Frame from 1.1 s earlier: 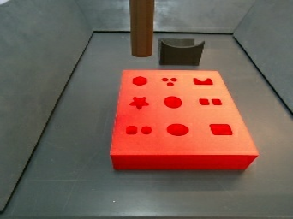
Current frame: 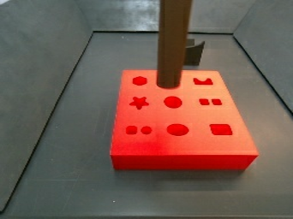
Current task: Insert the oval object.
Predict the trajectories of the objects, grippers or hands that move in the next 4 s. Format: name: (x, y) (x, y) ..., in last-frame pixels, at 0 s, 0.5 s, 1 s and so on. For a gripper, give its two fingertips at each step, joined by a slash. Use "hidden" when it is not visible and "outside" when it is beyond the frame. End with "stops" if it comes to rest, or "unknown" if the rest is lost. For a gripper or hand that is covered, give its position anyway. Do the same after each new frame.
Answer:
brown oval peg: (173, 42) (184, 45) (195, 47) (206, 49) (214, 51) (210, 60) (193, 75) (190, 85) (186, 94)
robot gripper: outside outside outside (197, 1)/(240, 0) (205, 6)/(248, 6) (201, 32)/(240, 33) (182, 52)/(219, 54) (179, 65)/(215, 67) (176, 78)/(209, 80)

